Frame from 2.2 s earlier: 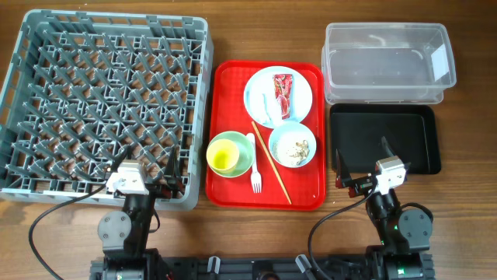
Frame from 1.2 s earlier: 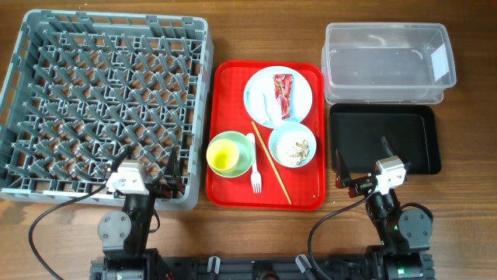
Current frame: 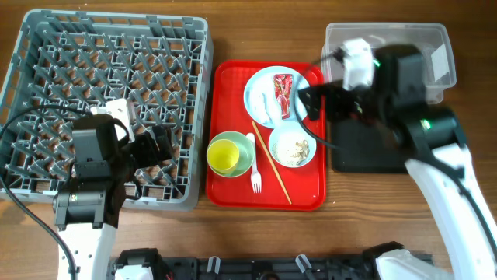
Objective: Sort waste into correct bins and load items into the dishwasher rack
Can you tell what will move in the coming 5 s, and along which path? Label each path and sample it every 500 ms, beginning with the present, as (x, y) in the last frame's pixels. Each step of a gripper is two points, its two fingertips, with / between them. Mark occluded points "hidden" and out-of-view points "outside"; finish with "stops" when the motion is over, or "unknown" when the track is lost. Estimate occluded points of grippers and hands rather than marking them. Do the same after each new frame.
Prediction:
crumpled white napkin: (263, 103) (263, 103) hidden hidden hidden (336, 74) stops
red wrapper: (283, 94) (283, 94) (283, 94) (285, 86) (288, 77) (353, 71) (360, 68) (360, 68) (360, 68) (361, 69) (363, 71)
light blue bowl: (292, 145) (292, 145) (292, 145) (292, 145) (292, 145) (292, 145) (292, 145) (299, 141) (333, 125) (354, 121) (364, 124)
rice and food scraps: (294, 149) (294, 149) (294, 149) (294, 149) (294, 149) (294, 149) (294, 149) (301, 146) (335, 131) (358, 135) (369, 150)
robot's right gripper: (298, 91)/(336, 82) (254, 105)/(275, 101) (310, 53)/(310, 54) (293, 53)/(328, 59) (284, 103)/(285, 103) (344, 46)/(379, 63) (265, 136)/(287, 137) (268, 148)/(272, 149) (303, 116)/(303, 116) (353, 118)/(353, 118) (378, 109)/(378, 110)

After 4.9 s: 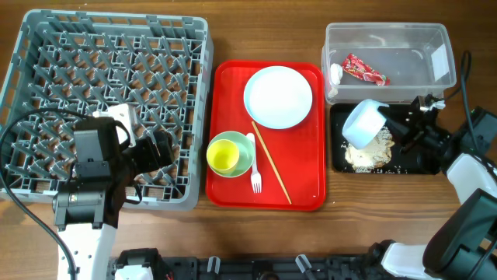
light blue bowl: (364, 124) (351, 124) (344, 119) (299, 103) (269, 97) stops
yellow cup: (223, 156) (223, 156) (223, 156) (223, 156) (223, 156) (223, 156) (259, 95) (243, 99) (243, 99) (242, 96) (211, 96)
green bowl: (231, 154) (231, 154) (231, 154) (231, 154) (231, 154) (231, 154) (230, 164) stops
robot's left gripper: (130, 146)/(169, 138) (130, 146)/(169, 138) (130, 146)/(169, 138) (130, 146)/(169, 138) (130, 146)/(169, 138) (130, 146)/(169, 138) (171, 111)/(200, 112) (217, 93)/(217, 121) (230, 91)/(229, 120) (232, 92)/(232, 111) (197, 86)/(200, 92)
robot's right gripper: (378, 110)/(378, 110) (367, 110)/(367, 111) (349, 112)/(349, 113) (281, 89)/(282, 89) (254, 119)/(267, 115) (236, 158)/(244, 156) (275, 99)/(275, 99) (256, 100)/(256, 100) (256, 101)/(256, 101) (256, 101)/(256, 102) (258, 93)/(268, 98)

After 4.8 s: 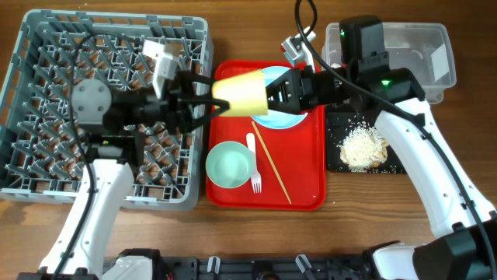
light blue bowl: (269, 100) (269, 100) (269, 100) (269, 100) (269, 100) (269, 100) (269, 100) (269, 100) (269, 100) (259, 92) (213, 52)
yellow cup: (241, 94) (165, 100) (141, 134) (126, 153) stops
green bowl: (230, 164) (230, 164) (230, 164) (230, 164) (225, 158) (199, 130) (174, 102) (156, 88) (150, 97) (145, 104) (145, 104)
robot's left gripper: (228, 90)/(229, 105) (149, 110)/(161, 103) (105, 160)/(123, 148) (151, 117)/(188, 109) (248, 168)/(255, 171) (234, 108)/(234, 108) (167, 82)/(167, 82) (125, 101)/(129, 89) (197, 73)/(226, 78) (273, 109)/(290, 120) (265, 69)/(265, 69)
robot's right gripper: (255, 99)/(257, 102) (291, 100)/(305, 105) (313, 110)/(331, 113) (317, 116)/(355, 127) (343, 114)/(381, 131) (343, 115)/(381, 133) (343, 115)/(381, 133) (343, 115)/(381, 133) (351, 123)/(390, 142) (367, 123)/(404, 146) (366, 123)/(404, 146)

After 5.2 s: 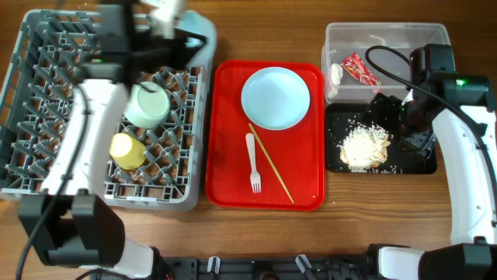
crumpled white napkin: (336, 74) (336, 74) (336, 74) (336, 74) (336, 74) (336, 74) (336, 74) (337, 74) (345, 73) (349, 73) (349, 73)
red wrapper: (360, 70) (360, 70) (360, 70) (360, 70) (360, 70) (360, 70) (360, 70) (360, 70) (367, 70) (372, 70) (372, 70)
light blue bowl: (197, 39) (166, 54) (156, 59) (153, 60) (152, 61) (152, 61) (152, 61) (154, 61) (163, 61) (170, 61) (170, 61)
rice and food scraps: (364, 149) (364, 149) (364, 149) (364, 149) (364, 149) (364, 149) (364, 149) (365, 149) (371, 149) (375, 149) (375, 149)
yellow cup: (126, 151) (126, 151) (126, 151) (126, 151) (126, 151) (126, 151) (126, 151) (128, 151) (145, 151) (156, 152) (156, 152)
green bowl: (145, 104) (145, 104) (145, 104) (145, 104) (145, 104) (145, 104) (145, 104) (147, 104) (158, 105) (165, 105) (165, 105)
white plastic fork: (254, 163) (254, 163) (254, 163) (254, 163) (254, 163) (241, 163) hidden hidden hidden (214, 109) (214, 109)
wooden chopstick: (272, 163) (272, 163) (272, 163) (272, 163) (272, 163) (272, 163) (272, 163) (273, 163) (282, 163) (286, 163) (279, 163)
light blue plate: (275, 98) (275, 98) (275, 98) (275, 98) (275, 98) (275, 98) (275, 98) (276, 98) (283, 98) (289, 99) (291, 100)
grey dishwasher rack: (107, 110) (107, 110) (107, 110) (107, 110) (107, 110) (107, 110) (107, 110) (108, 110) (116, 112) (121, 113) (121, 113)
red tray: (266, 135) (266, 135) (266, 135) (266, 135) (266, 135) (266, 135) (266, 135) (268, 135) (277, 136) (283, 136) (283, 137)
clear plastic bin: (388, 63) (388, 63) (388, 63) (388, 63) (388, 63) (388, 63) (388, 63) (388, 63) (396, 62) (401, 61) (401, 61)
shallow black bin: (380, 138) (380, 138) (380, 138) (380, 138) (380, 138) (380, 138) (380, 138) (381, 138) (390, 138) (395, 138) (395, 138)
robot's left gripper: (205, 41)/(205, 41) (159, 50)/(159, 50) (98, 58)/(92, 44) (208, 132)/(245, 126) (226, 181)/(262, 183) (232, 179)/(245, 179) (238, 178)/(238, 178) (209, 130)/(209, 130) (166, 110)/(196, 114) (245, 136)/(261, 139) (274, 168)/(290, 167)

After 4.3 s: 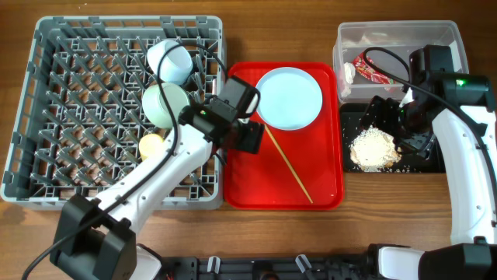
light blue bowl: (170, 61) (170, 61) (170, 61) (170, 61) (170, 61) (170, 61) (156, 61) (153, 61) stops
yellow cup: (156, 152) (156, 152) (156, 152) (156, 152) hidden hidden (134, 152) stops
green bowl: (165, 105) (165, 105) (165, 105) (165, 105) (165, 105) (165, 105) (150, 105) (146, 105) stops
white plastic fork: (214, 109) (214, 109) (214, 109) (214, 109) hidden (214, 109) hidden hidden (195, 109) hidden hidden
wooden chopstick: (288, 163) (282, 163) (275, 163) (251, 145) (216, 121) (202, 131) (186, 131) (183, 130) stops
light blue plate: (288, 99) (291, 99) (293, 100) (294, 100) (294, 100) (294, 100) (294, 100) (284, 105) (270, 110) (248, 107) (220, 98)
grey dishwasher rack: (121, 113) (121, 113) (121, 113) (121, 113) (121, 113) (121, 113) (109, 111) (105, 111) stops
robot's left gripper: (234, 131)/(258, 139) (271, 155)/(288, 154) (270, 168)/(277, 168) (260, 160)/(260, 160) (201, 109)/(202, 109) (244, 98)/(244, 98) (207, 104)/(207, 104) (269, 97)/(287, 106) (290, 139)/(293, 143) (285, 112)/(285, 112) (211, 65)/(211, 65)

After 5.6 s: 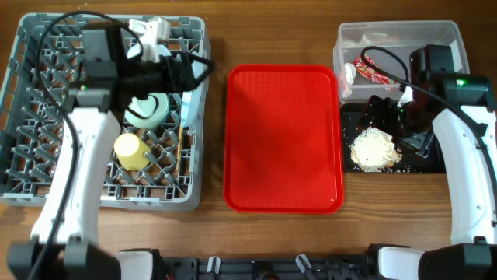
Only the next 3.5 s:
robot's left gripper: (185, 67)/(211, 66) (126, 146)/(166, 130) (108, 184)/(154, 175) (112, 194)/(157, 184) (112, 194)/(157, 185) (112, 194)/(157, 185) (125, 155)/(164, 150) (128, 151)/(166, 147)
robot's right gripper: (360, 126)/(398, 146) (338, 103)/(377, 112) (373, 131)/(419, 140) (380, 134)/(429, 139) (359, 137)/(404, 135) (351, 143)/(393, 141) stops

